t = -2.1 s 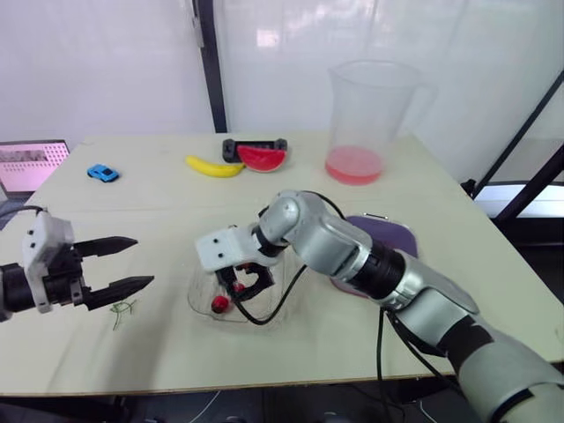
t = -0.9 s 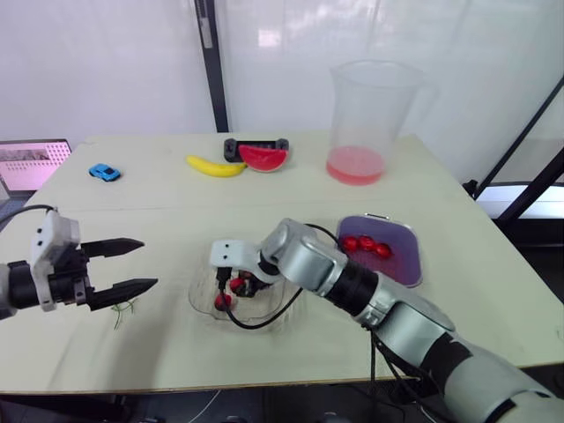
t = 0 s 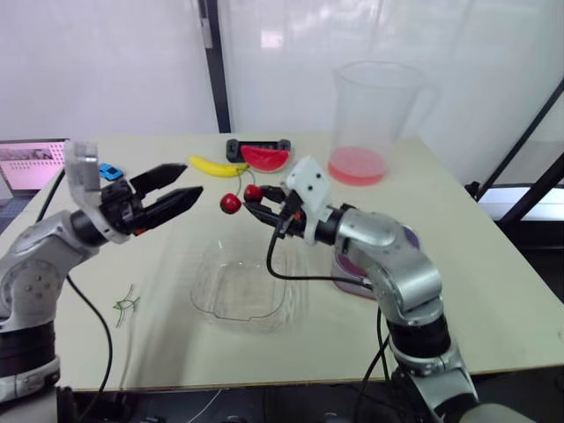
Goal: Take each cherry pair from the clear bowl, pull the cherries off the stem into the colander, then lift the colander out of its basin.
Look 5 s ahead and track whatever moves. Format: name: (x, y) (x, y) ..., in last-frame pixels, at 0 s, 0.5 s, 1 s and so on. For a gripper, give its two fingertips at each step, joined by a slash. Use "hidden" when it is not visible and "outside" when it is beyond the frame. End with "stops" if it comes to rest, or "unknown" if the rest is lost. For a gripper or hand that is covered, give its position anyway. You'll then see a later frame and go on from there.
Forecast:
red cherry: (253, 194) (266, 190) (263, 182) (261, 181) (259, 179) (265, 186) (271, 192) (273, 192) (293, 223) (331, 242) (372, 256)
red cherry: (230, 204) (248, 197) (242, 188) (240, 186) (237, 188) (242, 195) (247, 200) (248, 202) (246, 201) (244, 205) (242, 211)
green cherry stem: (243, 177) (258, 174) (255, 166) (252, 163) (249, 162) (257, 169) (264, 174) (265, 174) (261, 176) (258, 181) (255, 187)
left gripper: (188, 166)/(204, 188) (224, 155)/(242, 161) (250, 143)/(267, 147) (263, 138)/(269, 141) (261, 137)/(264, 140) (269, 145)/(272, 148) (276, 150)/(279, 153) (277, 153)/(279, 155) (275, 151)/(277, 153) (272, 156)/(274, 158) (269, 163)/(270, 166)
right gripper: (243, 204)/(256, 188) (257, 198)/(271, 182) (254, 189)/(269, 173) (251, 188)/(266, 170) (246, 205)/(273, 170) (254, 205)/(278, 179) (258, 201)/(278, 186) (259, 195)/(275, 186) (281, 227)/(293, 216) (321, 248)/(330, 234) (363, 265)/(372, 246)

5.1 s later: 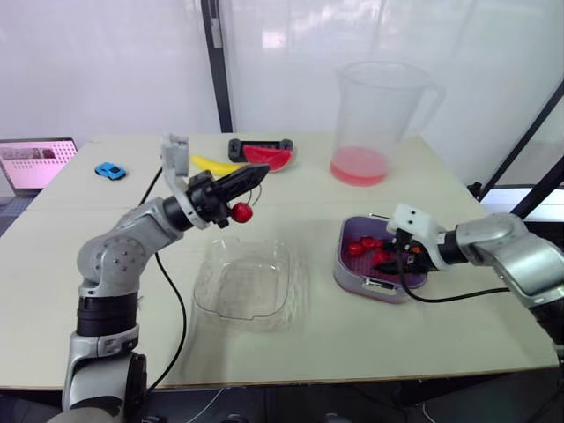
red cherry: (381, 259) (369, 257) (362, 254) (358, 253) (358, 253) (358, 253) (358, 253) (358, 253) (358, 253) hidden (354, 252)
red cherry: (241, 212) (245, 211) (252, 209) (258, 209) (263, 213) (261, 213) (262, 212) (263, 210) (263, 210) (287, 232) (356, 240)
green cherry stem: (255, 188) (259, 186) (266, 183) (271, 182) (274, 184) (276, 186) (277, 185) (278, 183) (276, 182) (275, 185) (253, 191)
left gripper: (268, 165)/(270, 167) (272, 163)/(274, 165) (279, 159)/(282, 162) (285, 159)/(287, 162) (288, 161)/(290, 163) (291, 161)/(293, 164) (292, 160)/(293, 162) (293, 159)/(294, 161) (291, 156)/(293, 159) (291, 157)/(293, 159) (271, 164)/(272, 167)
right gripper: (372, 268)/(381, 249) (328, 252)/(341, 222) (258, 226)/(270, 202) (242, 217)/(252, 199) (248, 222)/(257, 208) (262, 234)/(269, 223) (257, 226)/(272, 206) (248, 214)/(260, 202) (248, 212)/(258, 204) (272, 236)/(282, 226) (343, 247)/(353, 232)

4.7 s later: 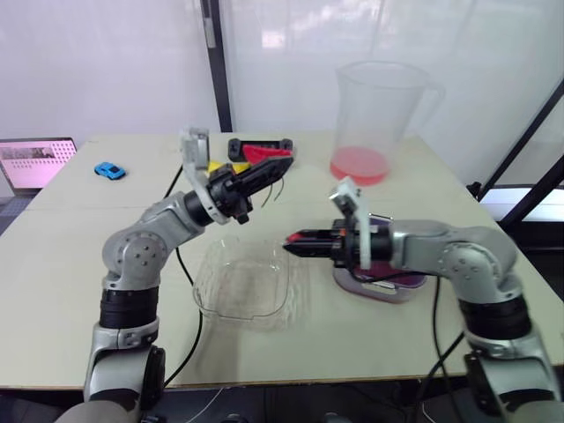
red cherry: (296, 241) (396, 239) (384, 270) (388, 277) (388, 278) (387, 278) (387, 278) (384, 277) (383, 277) (383, 277) hidden
green cherry stem: (274, 186) (239, 195) (207, 216) (137, 272) (129, 289) (136, 293) stops
left gripper: (292, 157)/(293, 160) (256, 169)/(258, 172) (226, 194)/(228, 196) (159, 250)/(161, 253) (130, 253)/(141, 263) (126, 223)/(141, 245) (224, 203)/(223, 236) (264, 202)/(259, 237) (267, 196)/(267, 232) (263, 199)/(269, 235) (260, 210)/(268, 248)
right gripper: (282, 246)/(292, 234) (383, 249)/(393, 231) (382, 249)/(381, 217) (338, 242)/(326, 201) (324, 237)/(314, 196) (327, 230)/(323, 191) (391, 258)/(403, 222) (455, 286)/(479, 253) (415, 300)/(433, 266) (373, 303)/(384, 273) (371, 295)/(378, 277)

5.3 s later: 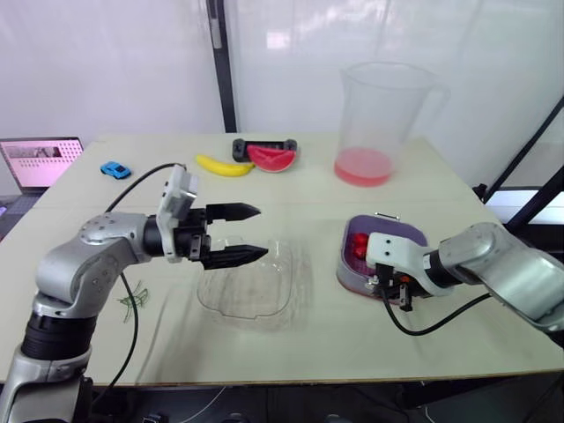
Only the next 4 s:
red cherry: (362, 252) (368, 248) (376, 231) (375, 221) (363, 233) (370, 227) (312, 216) (289, 222) (291, 229)
red cherry: hidden (384, 267) (389, 256) (402, 242) (393, 241) hidden hidden (321, 220) (321, 223)
purple colander: (384, 255) (390, 245) (397, 228) (396, 219) (382, 229) (385, 222) (319, 208) (294, 212) (297, 219)
red cherry: (360, 241) (365, 235) (373, 218) (371, 208) (360, 219) (374, 217) (316, 206) (294, 211) (296, 218)
red cherry: hidden (383, 238) (389, 223) (389, 214) (378, 227) (388, 226) hidden hidden (312, 219)
red cherry: hidden hidden hidden (401, 224) (392, 236) hidden hidden hidden (308, 231)
left gripper: (261, 212)/(269, 250) (267, 210)/(273, 250) (274, 210)/(279, 250) (273, 209)/(278, 249) (275, 209)/(278, 249) (261, 219)/(267, 256) (229, 229)/(246, 266) (214, 237)/(235, 273) (206, 238)/(228, 272)
right gripper: (370, 290)/(375, 278) (377, 284)/(381, 273) (386, 267)/(389, 256) (388, 263)/(391, 252) (374, 269)/(380, 257) (377, 262)/(382, 251) (323, 241)/(326, 231) (303, 240)/(305, 228) (327, 208)/(325, 180)

